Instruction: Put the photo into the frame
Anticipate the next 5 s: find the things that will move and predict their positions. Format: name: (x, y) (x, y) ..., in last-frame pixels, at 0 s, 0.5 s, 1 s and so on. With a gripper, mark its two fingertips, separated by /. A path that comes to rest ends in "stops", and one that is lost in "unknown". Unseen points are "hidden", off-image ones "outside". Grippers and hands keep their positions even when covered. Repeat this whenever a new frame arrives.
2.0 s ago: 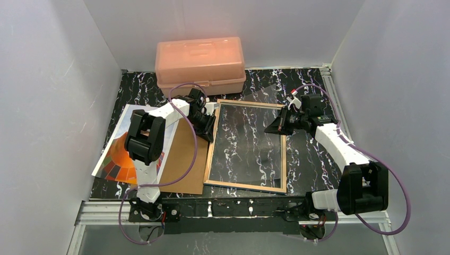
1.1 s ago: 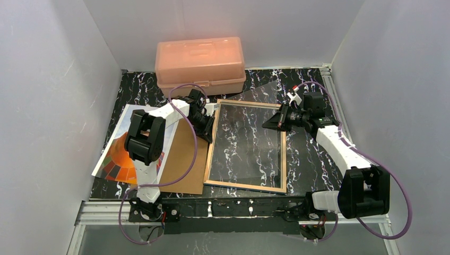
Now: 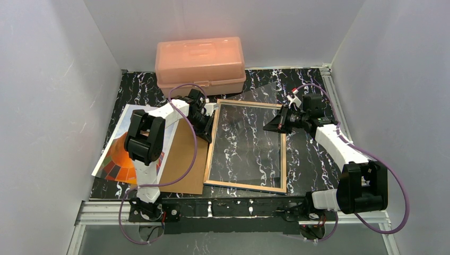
robot's right gripper: (263, 128)/(263, 128) (264, 132)/(264, 132) (265, 134)/(265, 134) (266, 138)/(266, 138) (266, 136)/(266, 136) (266, 129)/(266, 129) (265, 129)/(265, 129) (265, 130)/(265, 130) (260, 131)/(268, 133) (260, 135)/(275, 138) (260, 139)/(278, 142)

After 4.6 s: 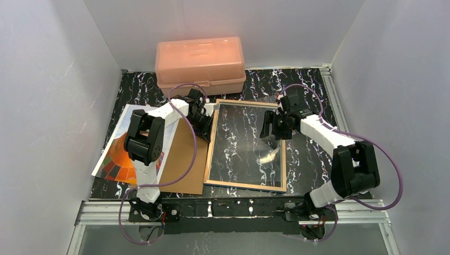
robot's left gripper: (210, 142)/(210, 142) (210, 142)/(210, 142) (210, 142)/(210, 142) (210, 142)/(210, 142) (210, 141)/(210, 141) (205, 137)/(205, 137) (172, 118)/(176, 118) (112, 137)/(126, 138) (95, 130)/(107, 133) (104, 136)/(108, 137) (106, 140)/(108, 140)
robot's right gripper: (260, 136)/(275, 139) (260, 139)/(278, 141) (262, 139)/(280, 141) (263, 139)/(281, 141) (264, 138)/(282, 140) (263, 139)/(280, 142) (256, 136)/(273, 138) (193, 135)/(211, 132) (186, 145)/(203, 142) (187, 146)/(205, 144) (188, 148)/(206, 145)

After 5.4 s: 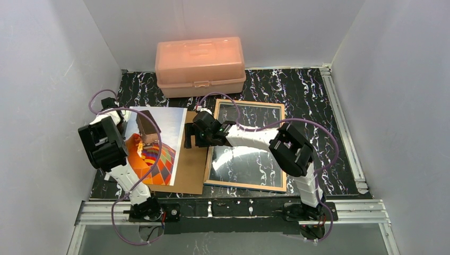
hot-air balloon photo: (149, 144) (157, 144) (162, 144) (162, 144) (162, 144) (163, 144) (163, 144) (163, 144) (162, 144) (158, 143) (155, 143)
robot's left gripper: (117, 144)/(117, 144) (130, 150)/(130, 150) (123, 146)/(124, 146) (124, 146)/(125, 146) (128, 146)/(129, 146) (128, 146)/(129, 146) (128, 146)/(129, 146) (128, 146)/(129, 146) (129, 146)/(129, 146) stops
robot's right gripper: (185, 146)/(203, 144) (181, 145)/(198, 145) (180, 140)/(198, 139) (178, 139)/(196, 139) (174, 137)/(190, 140) (173, 138)/(188, 142) (186, 132)/(203, 134) (183, 133)/(200, 135) (177, 133)/(193, 137) (172, 134)/(187, 140) (167, 136)/(179, 144)

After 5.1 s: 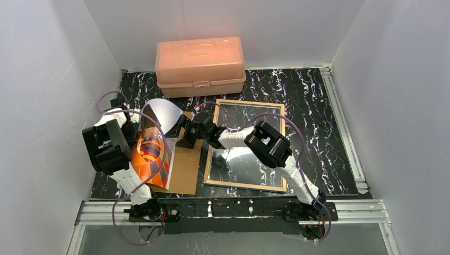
hot-air balloon photo: (154, 143) (152, 143) (152, 143) (154, 144) (153, 144) (152, 144) (154, 144) (155, 144) (158, 143) (168, 140) (175, 138)
brown backing board: (169, 151) (169, 151) (169, 151) (171, 152) (179, 154) stops
robot's left gripper: (133, 146)/(133, 146) (134, 147)/(134, 147) (135, 147)/(135, 147) (137, 147)/(137, 147) (145, 150)/(145, 150) (147, 149)/(147, 149) (152, 145)/(153, 145) (148, 150)/(148, 150) (151, 150)/(152, 149) (163, 146)/(164, 145) (164, 145)/(164, 144)
robot's right gripper: (165, 136)/(176, 144) (156, 134)/(162, 142) (160, 143)/(170, 151) (162, 145)/(174, 152) (159, 142)/(168, 150) (157, 139)/(164, 148) (157, 139)/(164, 148) (161, 142)/(170, 151) (161, 138)/(169, 148) (174, 134)/(180, 144) (179, 127)/(184, 137)

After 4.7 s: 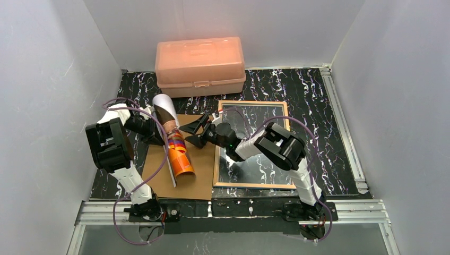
hot-air balloon photo: (174, 138) (176, 139) (176, 143) (180, 147) (181, 151) stops
robot's left gripper: (164, 145)/(164, 144) (164, 147)/(164, 146) (155, 153)/(155, 153) (153, 154)/(154, 154) (156, 154)/(156, 154) (151, 147)/(152, 146) (144, 146)/(148, 145) (151, 143)/(152, 143) (151, 140)/(152, 140) (153, 140)/(153, 140) (154, 141)/(155, 141)
robot's right gripper: (181, 128)/(186, 138) (179, 131)/(186, 141) (179, 139)/(189, 147) (187, 130)/(198, 138) (185, 162)/(199, 150) (197, 174)/(211, 158) (186, 131)/(203, 126) (197, 126)/(215, 125) (204, 125)/(221, 125) (205, 125)/(222, 126) (201, 121)/(217, 126)

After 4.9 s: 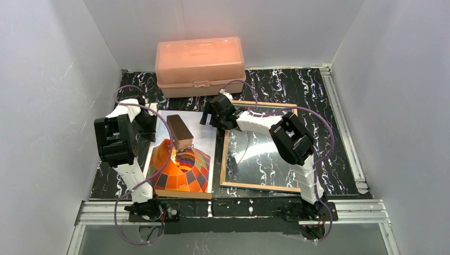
hot-air balloon photo: (182, 150) (181, 150) (181, 152) (182, 153) (183, 153) (183, 153) (182, 151) (181, 149) (180, 140) (180, 125) (179, 110)
robot's left gripper: (154, 141)/(155, 141) (154, 141)/(155, 141) (156, 141)/(156, 141) (158, 142)/(158, 142) (161, 142)/(161, 142) (161, 142)/(161, 142) (161, 142)/(161, 142) (163, 144)/(163, 144) (151, 113)/(165, 113) (166, 122)/(183, 135) (162, 119)/(178, 130)
robot's right gripper: (201, 122)/(218, 126) (202, 120)/(216, 126) (202, 124)/(218, 129) (202, 132)/(219, 132) (199, 128)/(215, 130) (198, 127)/(211, 134) (197, 124)/(208, 134) (205, 131)/(208, 133) (204, 111)/(204, 111) (186, 98)/(186, 98) (183, 93)/(183, 93)

